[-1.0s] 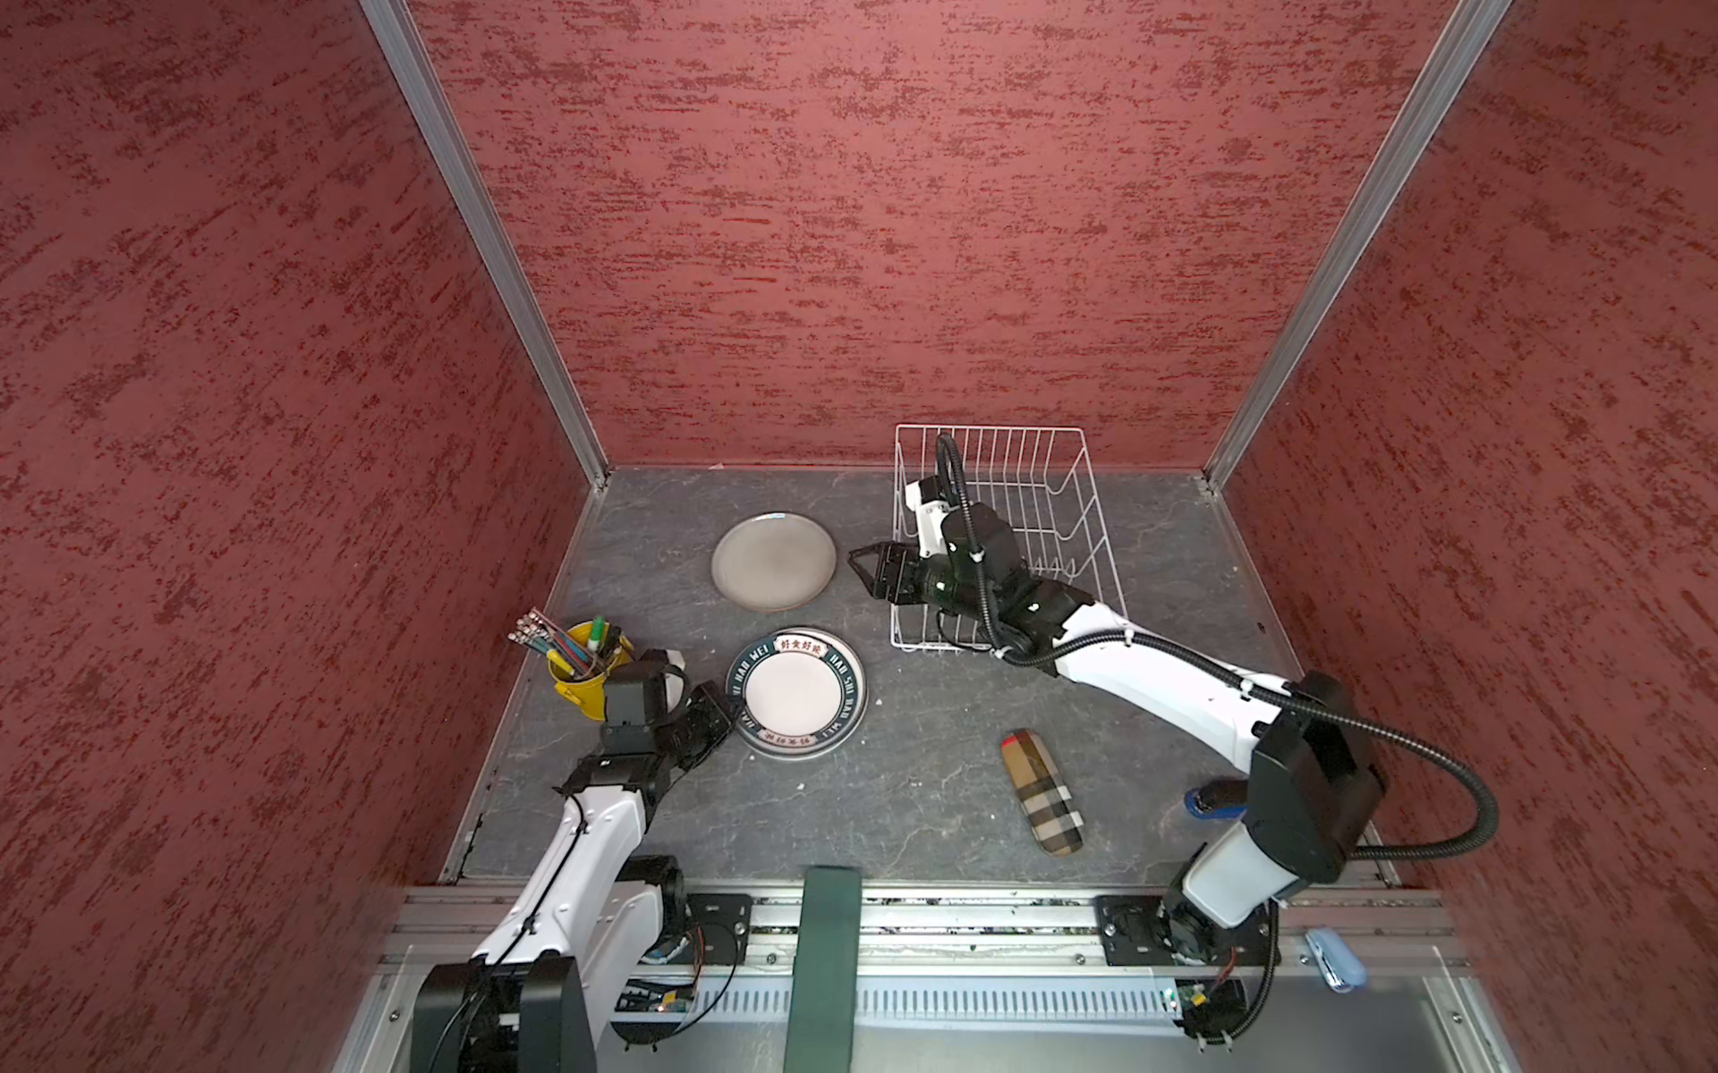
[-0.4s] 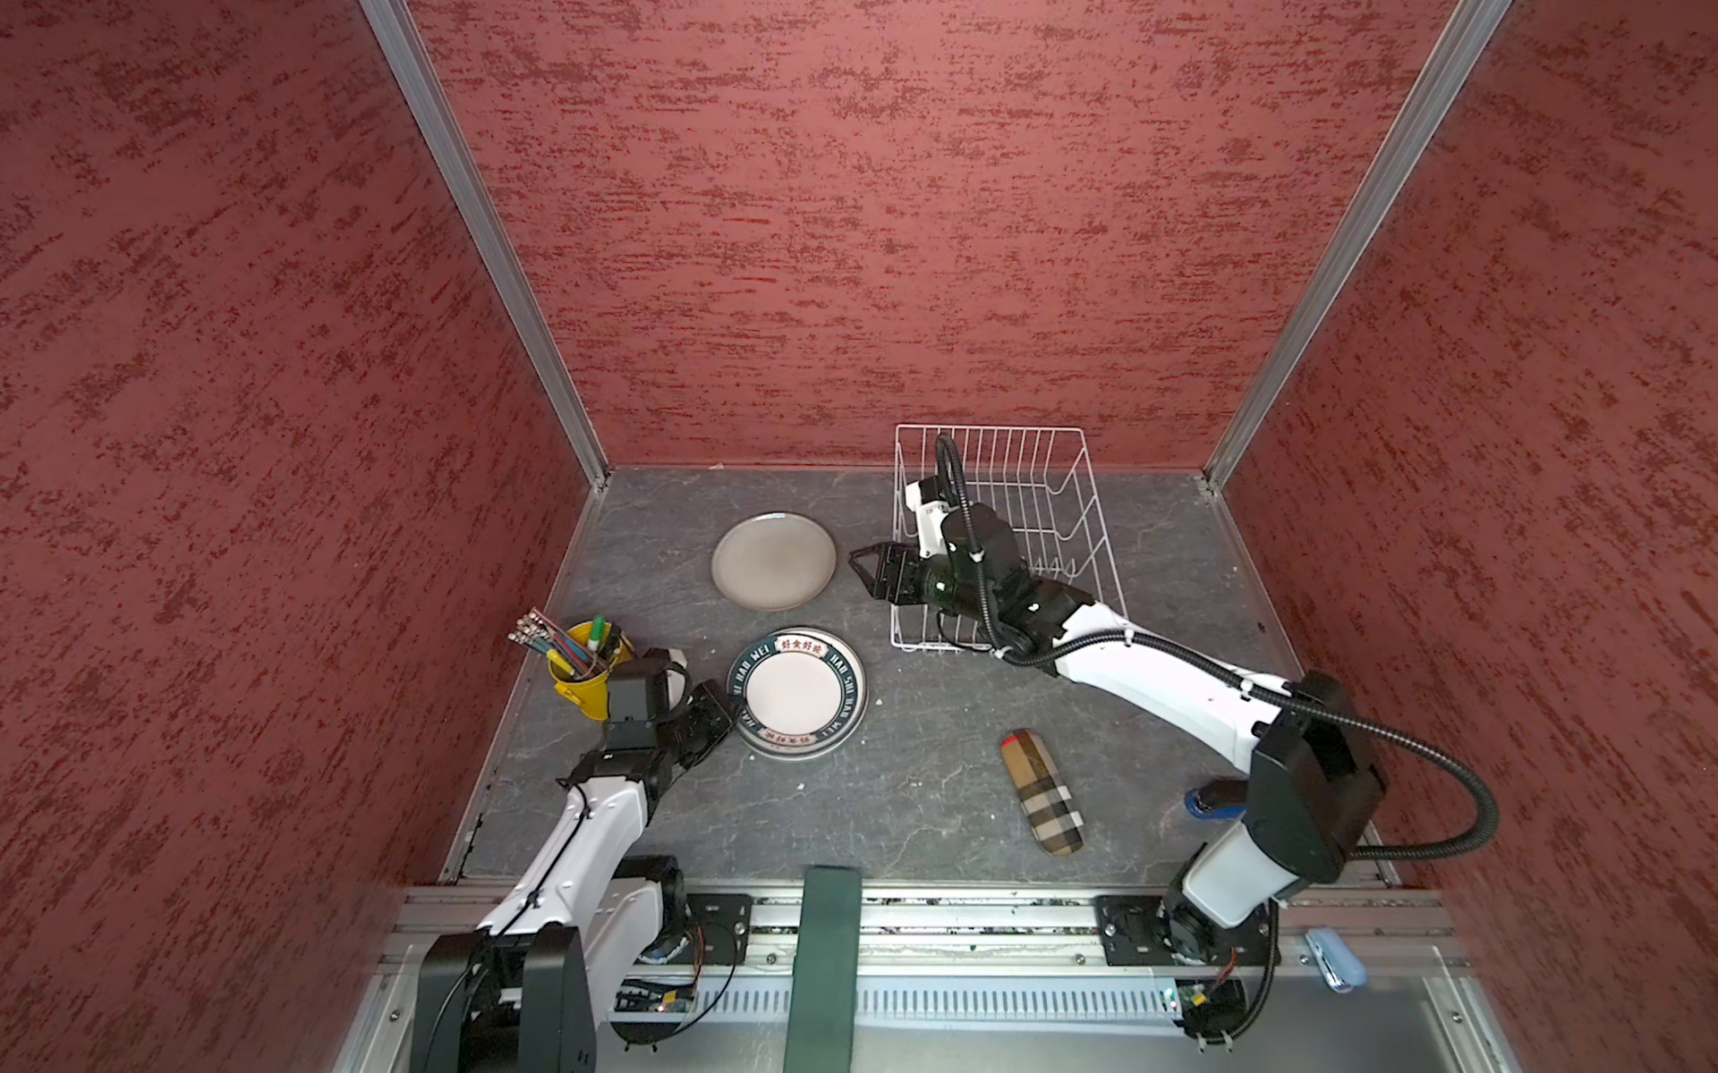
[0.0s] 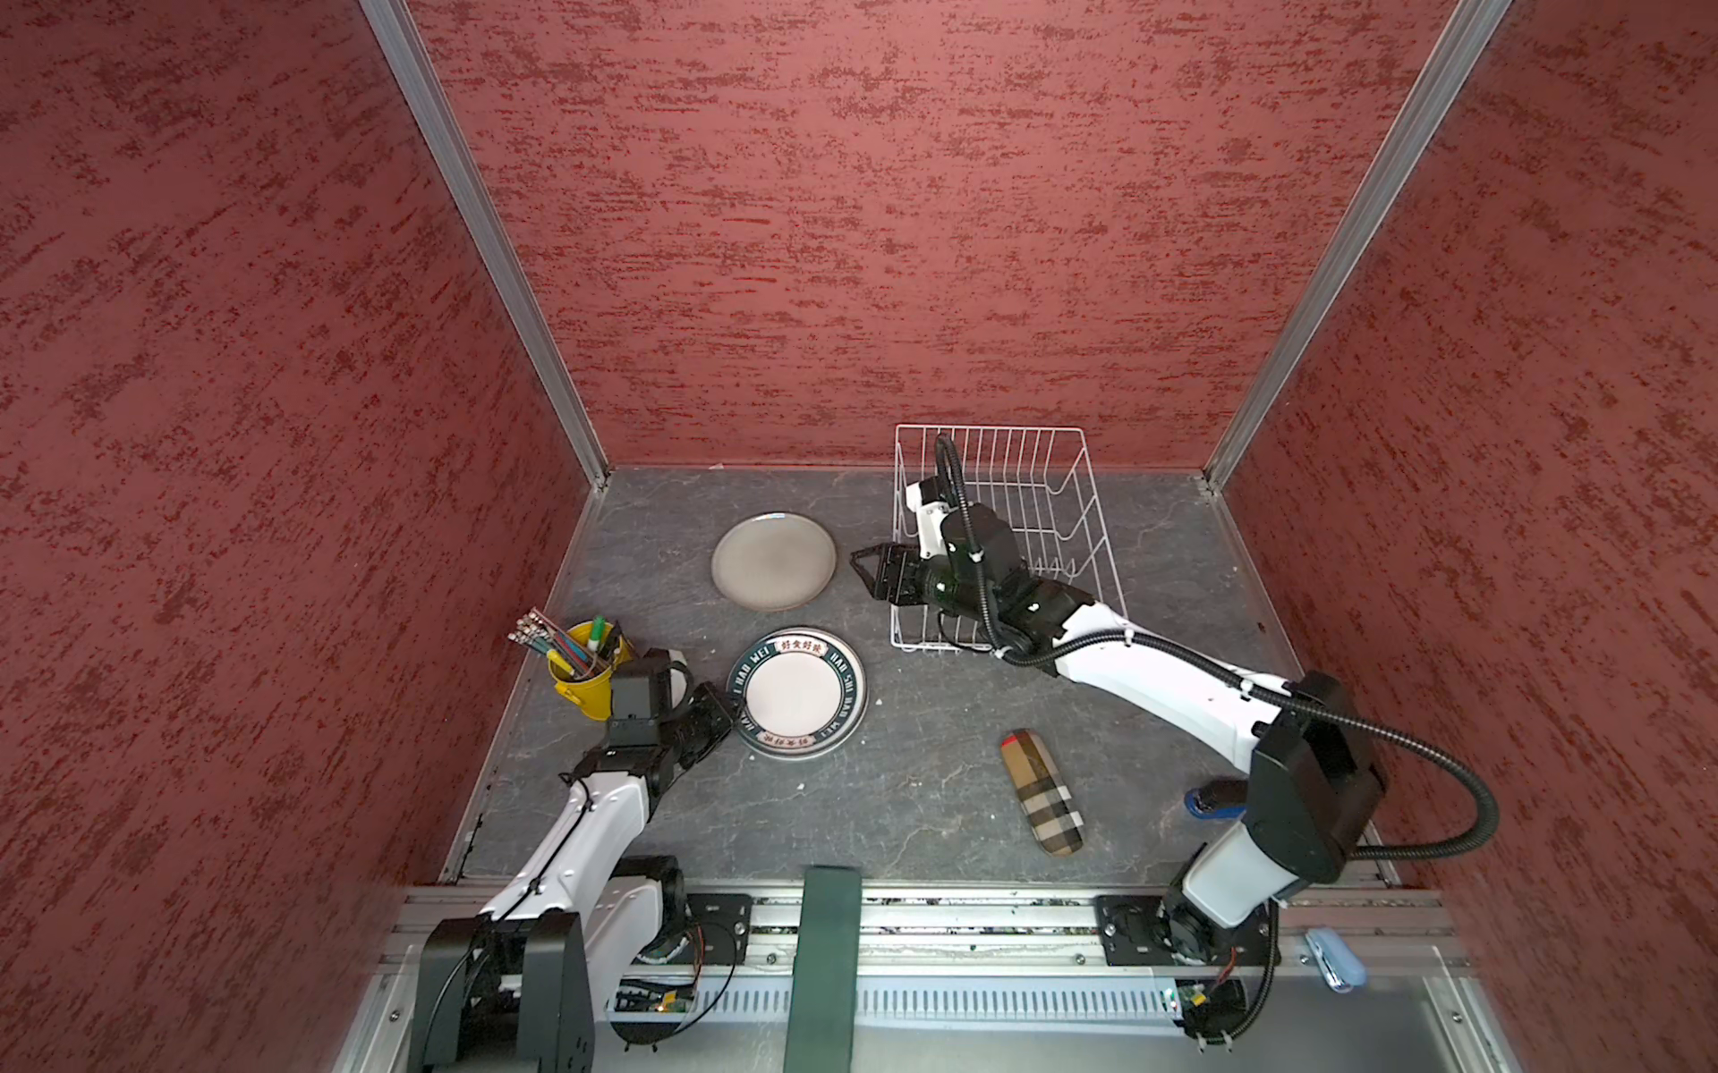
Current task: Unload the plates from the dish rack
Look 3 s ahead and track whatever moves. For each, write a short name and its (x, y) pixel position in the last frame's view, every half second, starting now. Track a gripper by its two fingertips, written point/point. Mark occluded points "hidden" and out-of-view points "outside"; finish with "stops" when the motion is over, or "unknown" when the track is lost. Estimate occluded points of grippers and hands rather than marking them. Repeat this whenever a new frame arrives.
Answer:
robot's left gripper: (737, 708)/(745, 701) (726, 706)/(755, 682) (705, 710)/(750, 677) (684, 682)/(738, 653) (698, 636)/(765, 630) (668, 610)/(739, 609) (666, 616)/(731, 613)
robot's right gripper: (853, 558)/(889, 558) (854, 559)/(891, 560) (858, 561)/(902, 560) (959, 543)/(1024, 547) (1169, 590)/(1240, 621) (1165, 617)/(1233, 647) (1148, 610)/(1216, 631)

